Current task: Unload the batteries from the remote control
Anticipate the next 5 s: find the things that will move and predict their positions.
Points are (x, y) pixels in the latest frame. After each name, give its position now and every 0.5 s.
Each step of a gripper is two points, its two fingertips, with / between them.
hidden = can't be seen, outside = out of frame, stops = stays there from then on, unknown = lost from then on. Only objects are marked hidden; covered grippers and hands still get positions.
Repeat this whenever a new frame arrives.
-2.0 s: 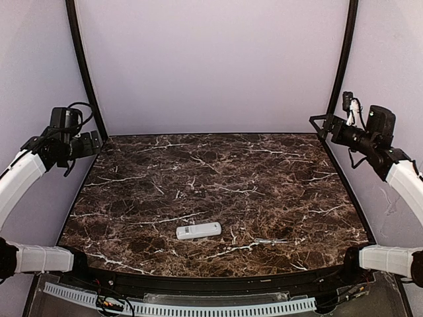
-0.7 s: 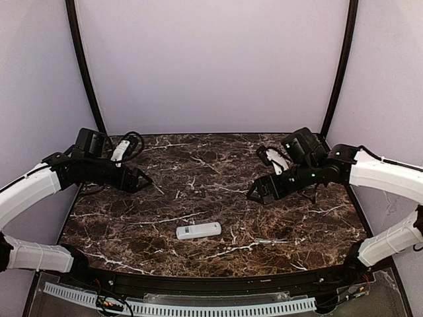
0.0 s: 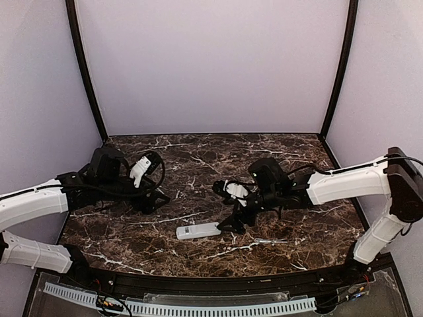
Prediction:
white remote control: (198, 230) (198, 230) (198, 231) (198, 231) (198, 228) (197, 210) (201, 187) (202, 172) (197, 171) (194, 172) (192, 172)
white battery cover: (208, 228) (208, 228) (208, 228) (208, 229) (207, 226) (206, 210) (210, 189) (211, 174) (206, 173) (203, 174) (202, 173)
robot's left gripper: (156, 185)/(169, 200) (151, 190)/(162, 215) (154, 190)/(164, 216) (155, 192)/(164, 217) (156, 192)/(164, 217) (155, 185)/(167, 207) (162, 158)/(176, 174) (177, 155)/(184, 160) (186, 170)/(191, 172) (188, 174)/(191, 175) (189, 174)/(190, 174)
robot's right gripper: (218, 228)/(224, 203) (210, 236)/(210, 210) (209, 240)/(208, 217) (209, 238)/(208, 224) (209, 237)/(208, 225) (208, 222)/(210, 210) (211, 200)/(215, 187) (215, 185)/(220, 171) (209, 185)/(214, 170) (205, 185)/(209, 170) (203, 184)/(207, 169)

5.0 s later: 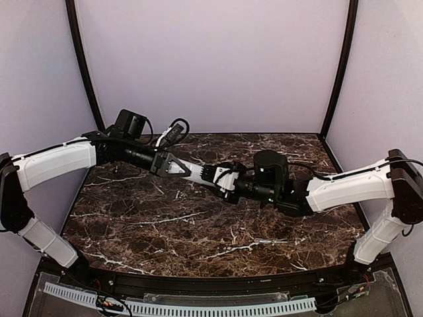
white remote control: (192, 172) (192, 168) (184, 157) (183, 148) (192, 137) (195, 149) stops
white battery cover: (202, 173) (202, 170) (194, 157) (193, 147) (202, 135) (205, 147) stops
robot's left gripper: (188, 174)/(190, 174) (185, 169)/(186, 169) (177, 159)/(179, 159) (176, 151)/(178, 150) (188, 141)/(191, 138) (190, 153)/(192, 150) stops
robot's right gripper: (203, 184)/(207, 169) (197, 184)/(213, 154) (200, 178)/(220, 153) (211, 136)/(234, 130) (216, 124)/(232, 130) (206, 132)/(220, 140) (204, 131)/(218, 140) (202, 133)/(216, 142) stops

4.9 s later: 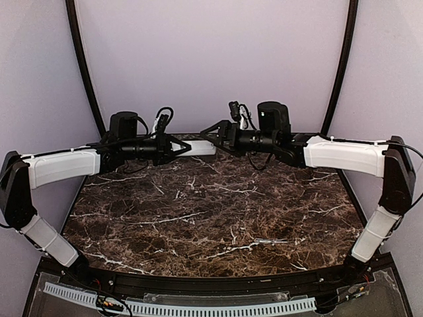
robot's right gripper: (202, 134)/(215, 143) (200, 135)/(213, 144) (199, 135)/(211, 143) (200, 131)/(209, 140) (197, 130)/(203, 138) (197, 134)/(205, 141) (203, 133)/(215, 139) (202, 129)/(215, 135) (200, 133)/(213, 139) stops

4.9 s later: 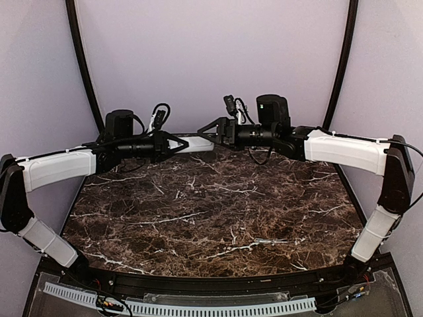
white remote control: (191, 144) (191, 144) (191, 144) (190, 144) (186, 142) (182, 141) (182, 146) (187, 176) (190, 203) (193, 214) (197, 222)
white battery cover: (201, 141) (201, 141) (201, 141) (203, 147) (213, 177) (224, 207) (227, 208) stops
robot's left gripper: (186, 148)/(187, 145) (186, 148)/(187, 145) (186, 148)/(187, 145) (185, 148)/(187, 145) (180, 144)/(182, 142) (177, 144)/(180, 143) (177, 147)/(180, 146) (180, 174)/(183, 172) (185, 206)/(187, 204) (190, 216)/(193, 213) (194, 223)/(197, 220)
robot's right gripper: (198, 134)/(211, 139) (198, 134)/(211, 139) (198, 133)/(210, 139) (198, 133)/(210, 139) (195, 131)/(207, 136) (191, 131)/(201, 136) (206, 130)/(223, 132) (241, 173)/(262, 165) (235, 217)/(252, 199) (240, 231)/(254, 211) (243, 236)/(257, 216)

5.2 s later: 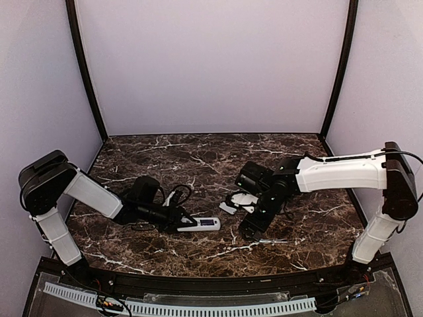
clear-handled screwdriver: (271, 241) (271, 241) (271, 241) (271, 241) (271, 241) (271, 243) (259, 231) (246, 198) (242, 160) (244, 143) (238, 142)
robot's left gripper: (191, 228)/(196, 224) (183, 225)/(194, 220) (171, 217)/(187, 215) (164, 214)/(181, 214) (163, 211)/(179, 211) (162, 212)/(178, 212) (160, 205)/(176, 205) (154, 186)/(169, 187) (177, 174)/(188, 178) (205, 157)/(210, 161) (224, 155)/(231, 162)
robot's right gripper: (245, 239)/(258, 218) (250, 242)/(262, 223) (253, 247)/(264, 228) (255, 250)/(264, 235) (259, 246)/(263, 239) (260, 246)/(263, 240) (255, 240)/(257, 237) (237, 186)/(240, 184) (249, 136)/(252, 137) (250, 130)/(252, 132) (244, 130)/(246, 132)

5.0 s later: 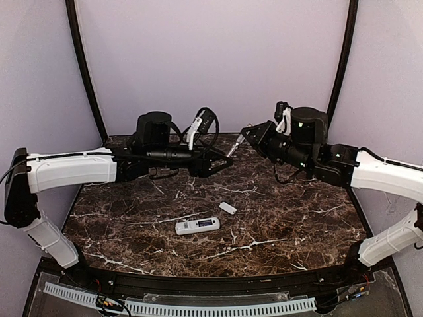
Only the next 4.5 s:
clear-handled screwdriver: (238, 142) (238, 147) (237, 151) (230, 155) (221, 158) (218, 168) (217, 171) (217, 173) stops
robot's left gripper: (224, 155)/(231, 162) (226, 158)/(233, 165) (231, 163)/(232, 164) (217, 172)/(218, 173) (208, 172)/(209, 174) (205, 179)/(206, 181) (206, 181)/(206, 183) (207, 183)/(207, 185) stops
robot's right gripper: (244, 130)/(246, 133) (243, 136)/(245, 139) (242, 137)/(248, 143) (261, 135)/(277, 143) (257, 147)/(273, 148) (249, 153)/(258, 156) (233, 160)/(242, 167) (220, 167)/(227, 172) (216, 171)/(222, 175) (213, 178)/(219, 181)

